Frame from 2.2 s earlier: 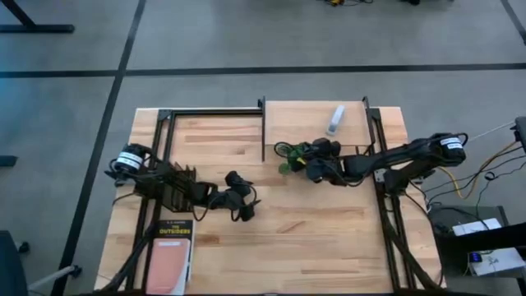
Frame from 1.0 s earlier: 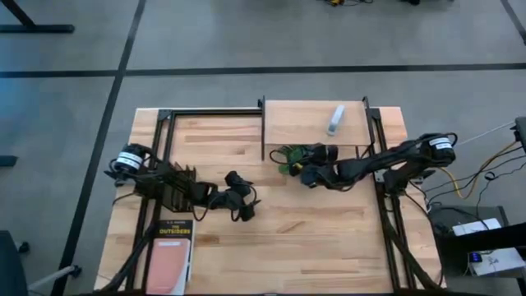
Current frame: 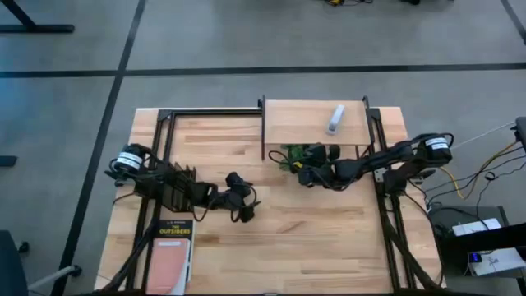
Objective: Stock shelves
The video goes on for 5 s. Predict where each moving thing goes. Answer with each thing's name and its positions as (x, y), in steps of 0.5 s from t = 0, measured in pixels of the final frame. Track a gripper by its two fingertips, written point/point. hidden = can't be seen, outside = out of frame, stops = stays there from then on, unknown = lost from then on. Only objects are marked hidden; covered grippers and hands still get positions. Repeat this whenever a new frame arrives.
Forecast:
green potted plant: (298, 159) (300, 156) (300, 157) (302, 157) (303, 157) (303, 157) (304, 157) (306, 155) (309, 151) (311, 151) (313, 151)
right gripper: (298, 152)/(311, 150) (301, 150)/(316, 147) (302, 150)/(316, 148) (302, 150)/(317, 148) (302, 150)/(319, 148) (301, 152)/(323, 150) (299, 158)/(320, 154) (299, 157)/(316, 154) (304, 149)/(317, 147) stops

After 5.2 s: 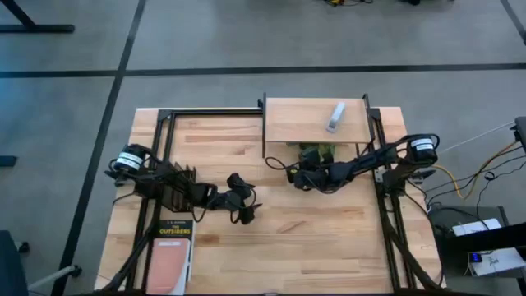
left gripper: (256, 186)/(263, 204) (256, 186)/(263, 205) (256, 187)/(263, 205) (256, 187)/(263, 206) (256, 187)/(263, 206) (256, 187)/(263, 206) (256, 187)/(263, 206) (253, 191)/(259, 209) (241, 195)/(246, 214) (221, 193)/(228, 210) (201, 183)/(211, 198)
right gripper: (307, 149)/(317, 147) (307, 147)/(316, 146) (307, 145)/(315, 145) (307, 144)/(315, 143) (305, 142)/(313, 141) (302, 144)/(310, 143) (297, 156)/(305, 154) (291, 168)/(301, 164) (289, 169)/(300, 165) stops

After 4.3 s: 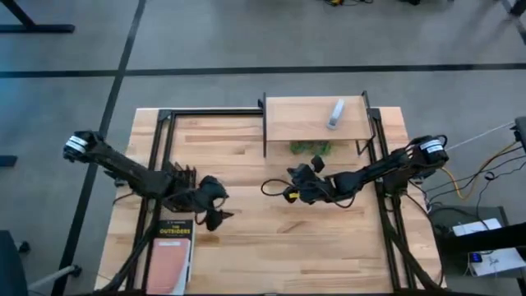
black mesh letter organizer: (178, 189) (178, 189) (178, 189) (178, 189) (178, 189) (179, 189) (180, 188) (183, 187) (185, 186) (189, 185) (195, 185)
left gripper: (229, 197)/(234, 215) (209, 187)/(218, 203) (195, 181)/(205, 195) (190, 180)/(196, 194) (185, 179)/(188, 194) (183, 179)/(185, 192) (184, 181)/(185, 190) (186, 181)/(187, 188) (188, 180)/(188, 186) (191, 180)/(191, 185) (195, 180)/(194, 185)
right gripper: (288, 169)/(300, 164) (286, 170)/(299, 165) (284, 173)/(296, 168) (281, 178)/(289, 175) (277, 184)/(283, 181) stops

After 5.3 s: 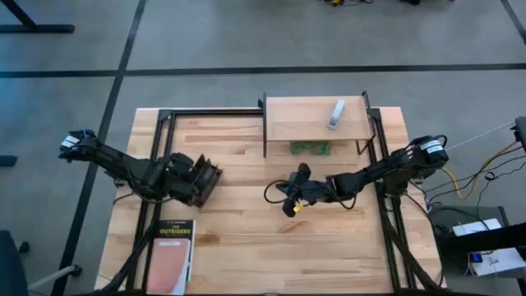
black mesh letter organizer: (200, 183) (204, 183) (209, 183) (214, 183) (215, 182) (215, 181) (215, 181) (215, 181) (215, 181) (216, 180) (220, 174)
left gripper: (198, 178)/(197, 183) (203, 178)/(202, 183) (208, 179)/(207, 184) (212, 179)/(210, 184) (213, 175)/(210, 185) (210, 167)/(204, 184) (204, 161)/(196, 183) (205, 165)/(198, 184) (206, 164)/(200, 186) (210, 167)/(205, 185) (212, 167)/(211, 172)
right gripper: (276, 186)/(280, 184) (276, 190)/(280, 188) (276, 194)/(279, 192) (273, 200)/(277, 198) (271, 204)/(275, 201) (271, 205)/(275, 202) (271, 205)/(275, 202) (271, 202)/(275, 200) stops

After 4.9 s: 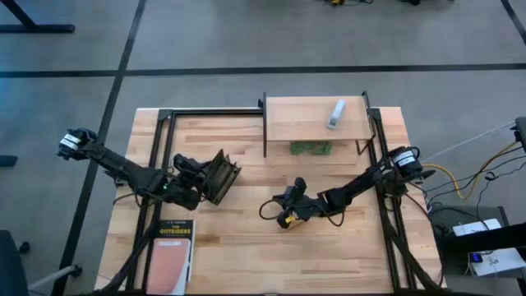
black mesh letter organizer: (218, 177) (228, 162) (245, 148) (277, 129) (293, 117) (295, 111) (294, 106) stops
left gripper: (210, 170)/(209, 175) (219, 154)/(218, 158) (237, 136)/(235, 141) (272, 114)/(271, 119) (291, 100)/(289, 104) (293, 95)/(291, 99) (292, 90)/(290, 95) (294, 83)/(288, 98) (292, 70)/(287, 97) (271, 60)/(286, 99) (254, 107)/(264, 139)
right gripper: (272, 199)/(275, 197) (273, 201)/(276, 199) (274, 208)/(277, 206) (274, 211)/(278, 208) stops

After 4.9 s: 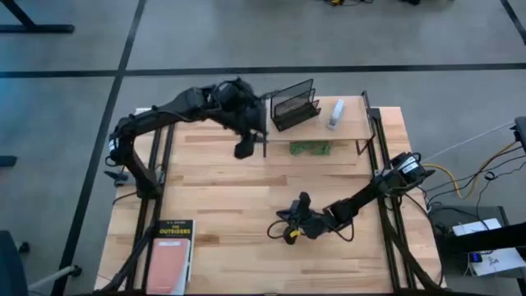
pink notebook: (168, 266) (168, 266) (168, 266) (168, 266) (172, 264) (186, 255) (187, 252) (187, 252) (194, 253) (201, 252) (208, 247)
left gripper: (255, 97)/(267, 132) (251, 146)/(249, 170) (235, 198)/(217, 213) (209, 235)/(181, 241) (198, 251)/(179, 251) (204, 245)/(189, 244) (198, 237)/(182, 240) (184, 242)/(170, 246) (187, 243)/(175, 247) (191, 243)/(181, 248) (197, 238)/(189, 244)
right gripper: (275, 214)/(279, 211) (276, 216)/(279, 214) (275, 216)/(279, 213) (275, 213)/(278, 210) (274, 213)/(277, 210) (270, 215)/(273, 212) (256, 223)/(260, 220) (251, 214)/(255, 211) (236, 230)/(238, 225) (223, 243)/(223, 235) (220, 245)/(220, 234)

